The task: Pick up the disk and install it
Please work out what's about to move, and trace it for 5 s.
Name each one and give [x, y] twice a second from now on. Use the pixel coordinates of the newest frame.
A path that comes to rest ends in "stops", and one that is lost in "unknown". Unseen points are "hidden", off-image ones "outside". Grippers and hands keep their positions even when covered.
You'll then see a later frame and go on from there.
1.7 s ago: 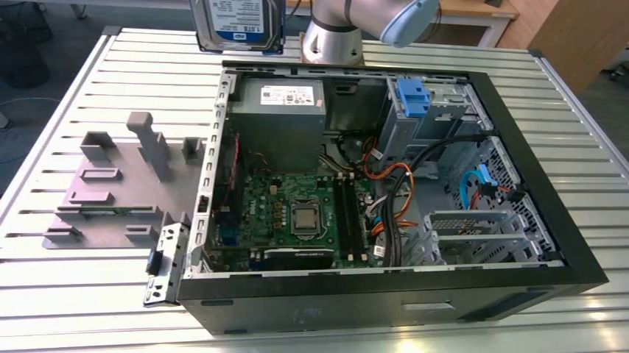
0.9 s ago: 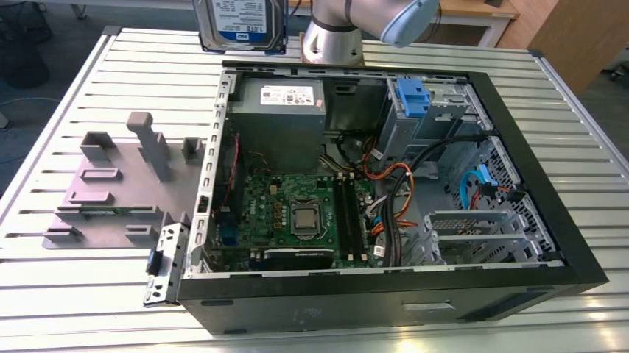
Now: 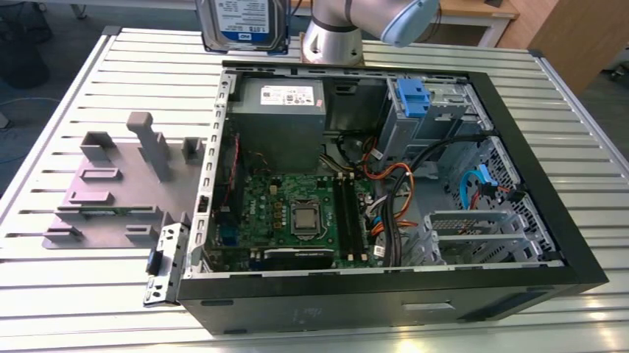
hard disk in blue caddy: [244, 22] [245, 22] [246, 22] [247, 22] [248, 22] [250, 22] [251, 22] [253, 22] stops

